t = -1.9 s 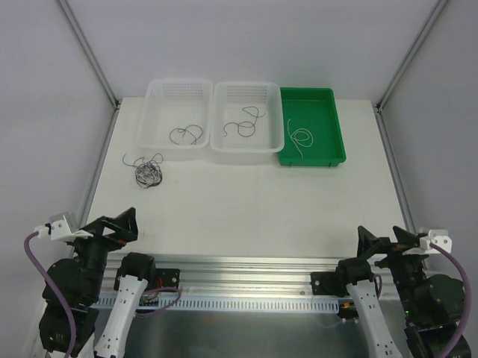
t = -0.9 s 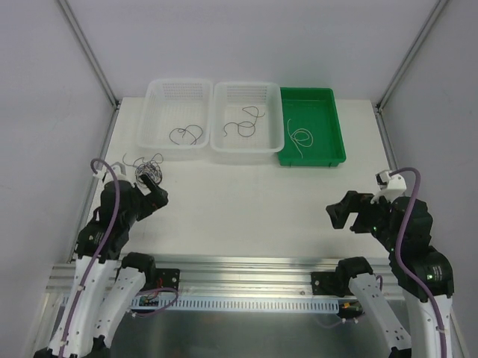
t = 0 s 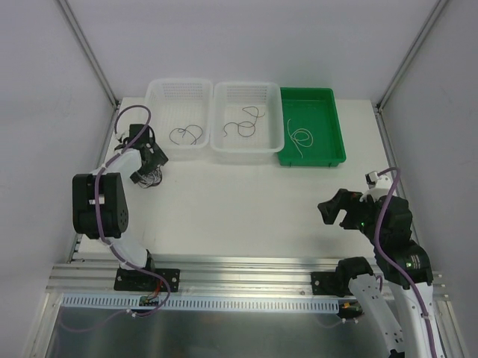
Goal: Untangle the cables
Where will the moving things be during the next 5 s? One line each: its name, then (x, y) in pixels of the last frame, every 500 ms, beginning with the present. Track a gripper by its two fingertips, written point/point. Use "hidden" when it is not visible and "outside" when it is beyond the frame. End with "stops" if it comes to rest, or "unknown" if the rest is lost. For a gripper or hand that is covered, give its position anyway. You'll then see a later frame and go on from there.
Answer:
thin brown cable: (149, 173) (160, 182) (207, 210) (232, 227) (229, 226) (226, 225) (228, 226) (237, 230) (240, 229) (241, 227) (241, 222)
tangled bundle of thin cables: (149, 174) (160, 183) (207, 210) (232, 227) (231, 226) (228, 224) (231, 225) (240, 229) (242, 229) (243, 228) (245, 223)
robot's left gripper: (142, 178)/(162, 164) (167, 184)/(168, 184) (220, 220)/(221, 220) (231, 232)/(233, 233) (231, 235)/(232, 235) (227, 234)/(228, 235) (222, 225)/(224, 225) (212, 226)/(230, 227) (221, 235)/(238, 237) (233, 236)/(234, 236) (230, 234)/(231, 234)
robot's right gripper: (320, 204)/(344, 206) (317, 204)/(341, 206) (302, 216)/(324, 215) (267, 219)/(286, 217) (247, 218)/(259, 219) (245, 225)/(245, 225) (285, 208)/(285, 208) (298, 218)/(300, 218) (285, 220)/(298, 219) (248, 222)/(259, 220) (249, 224)/(249, 224)

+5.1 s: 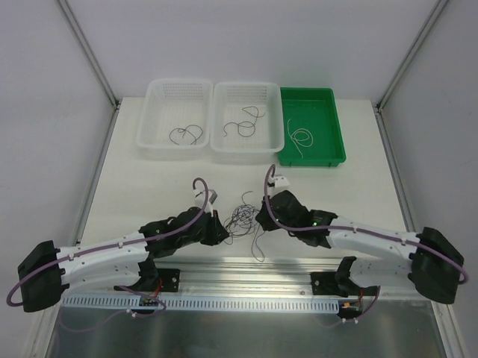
thin brown cable: (241, 221) (255, 221) (246, 218) (236, 214) (229, 212) (229, 212) (227, 212) (240, 207) (254, 201) (267, 201) (269, 202)
tangled bundle of thin cables: (246, 222) (266, 220) (256, 217) (246, 213) (237, 210) (235, 211) (233, 211) (254, 208) (290, 205) (322, 203) (333, 205)
robot's left gripper: (227, 233)/(228, 234) (218, 227)/(220, 227) (198, 211)/(199, 210) (200, 217)/(203, 217) (194, 222)/(214, 221) (192, 226)/(211, 222) (202, 221)/(210, 219) (198, 208)/(199, 208) (167, 195)/(168, 195) (163, 209)/(164, 209) (162, 205)/(162, 205)
robot's right gripper: (257, 217)/(257, 217) (294, 209)/(294, 209) (309, 211)/(309, 211) (297, 212)/(313, 212) (249, 222)/(270, 215) (227, 214)/(248, 208) (233, 211)/(241, 209) (261, 208)/(261, 208) (307, 205)/(307, 205) (338, 199)/(339, 200) (358, 188)/(360, 188)

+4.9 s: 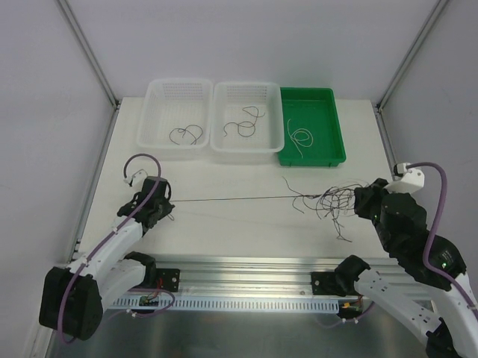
thin brown cable: (271, 198) (261, 216) (259, 226) (258, 229) (258, 229) (258, 229) (248, 224) (228, 211) (217, 203) (208, 198) (203, 200)
tangled bundle of thin cables: (338, 201) (315, 220) (310, 229) (308, 232) (308, 232) (308, 232) (307, 228) (314, 217) (338, 210) (314, 213) (289, 216)
robot's left gripper: (164, 207)/(165, 207) (161, 207)/(166, 203) (197, 203)/(220, 204) (253, 207)/(266, 219) (259, 222)/(266, 230) (261, 227)/(262, 227) (250, 219)/(251, 219) (193, 195)/(193, 195) (161, 186)/(162, 186) (149, 144)/(150, 143) (168, 168)/(169, 168)
robot's right gripper: (359, 188)/(361, 188) (326, 218)/(329, 218) (306, 216)/(331, 219) (306, 215)/(331, 217) (309, 214)/(336, 217) (304, 221)/(330, 224) (309, 225)/(312, 226) (332, 207)/(332, 207) (361, 190)/(361, 190) (350, 182)/(353, 183) (301, 211)/(322, 210)

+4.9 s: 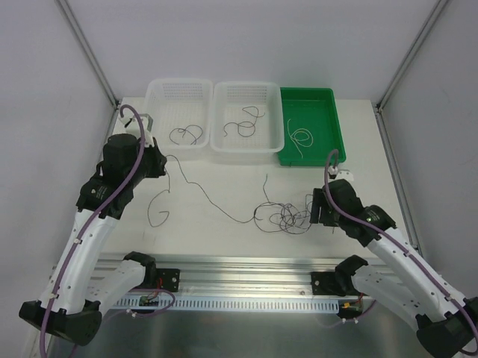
thin brown cable: (204, 200) (201, 201) (198, 202) (195, 202) (189, 196) (192, 203) (191, 201) (190, 197) (170, 197) (157, 199) (165, 200)
tangled bundle of thin cables: (289, 216) (289, 216) (289, 216) (292, 215) (308, 210) (302, 210) (301, 209) (302, 207) (319, 203) (326, 203) (307, 217)
robot's left gripper: (165, 158)/(166, 158) (162, 169)/(162, 169) (152, 170)/(153, 170) (142, 172)/(143, 171) (131, 173)/(132, 172) (143, 175)/(144, 175) (145, 175)/(146, 174) (142, 175)/(143, 175) (132, 177)/(133, 177) (134, 179)/(135, 179) (155, 177)/(156, 177)
robot's right gripper: (312, 214)/(332, 215) (265, 218)/(280, 213) (254, 235)/(265, 228) (274, 215)/(274, 215) (328, 190)/(328, 190) (289, 208)/(309, 208) (274, 201)/(294, 199) (289, 197)/(289, 197) (336, 176)/(336, 176) (314, 198)/(314, 198) (262, 228)/(275, 223)

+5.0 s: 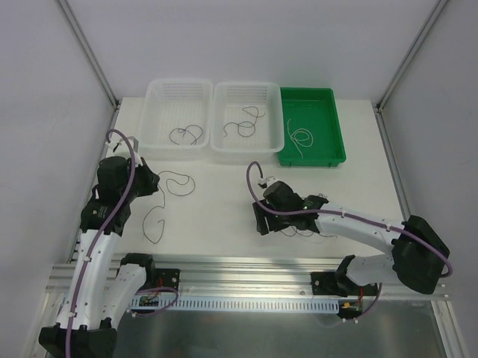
thin brown cable: (166, 201) (208, 169) (224, 112) (243, 101) (251, 120) (251, 125) stops
tangled bundle of thin cables: (305, 218) (302, 216) (299, 214) (298, 214) (298, 214) (298, 214) (299, 215) (299, 216) (294, 219) (283, 218) (275, 212)
robot's left gripper: (157, 176)/(158, 176) (192, 130)/(192, 130) (218, 62)/(219, 61) (231, 45)/(231, 45) (225, 97)/(246, 97) (245, 130)/(270, 137) (263, 200)/(286, 214) (283, 210)/(296, 220) (266, 221)/(267, 222) (249, 224)/(250, 225) (198, 212)/(199, 212)
robot's right gripper: (258, 228)/(274, 222) (268, 222)/(292, 212) (294, 223)/(320, 215) (302, 224)/(328, 218) (304, 224)/(330, 219) (310, 222)/(339, 221) (313, 218)/(340, 223) (313, 218)/(336, 227) (294, 216)/(316, 223) (285, 221)/(298, 221) (312, 211)/(312, 211)

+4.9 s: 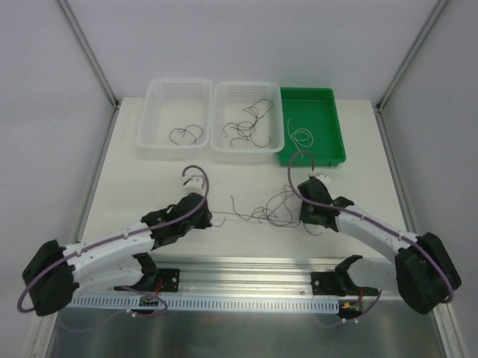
tangled bundle of thin cables: (272, 213) (288, 204) (291, 188) (277, 210) (271, 221) (269, 224) (268, 225) (266, 226) (259, 228) (256, 228) (259, 230)
robot's left gripper: (210, 215)/(211, 215) (177, 213)/(178, 213) (173, 216)/(173, 216) (174, 214)/(175, 214) (177, 210)/(183, 209) (212, 215)/(231, 217) (258, 212)/(273, 216) (252, 217)/(268, 221) (238, 213)/(253, 215) (230, 216)/(247, 217) (228, 216)/(245, 214)
robot's right gripper: (304, 216)/(304, 216) (340, 191)/(340, 191) (358, 162)/(358, 162) (320, 195)/(326, 197) (300, 212)/(318, 214) (288, 213)/(306, 212) (293, 215)/(310, 215) (274, 218)/(289, 217) (257, 223)/(272, 222) (258, 216)/(265, 215) (265, 217)/(265, 217)

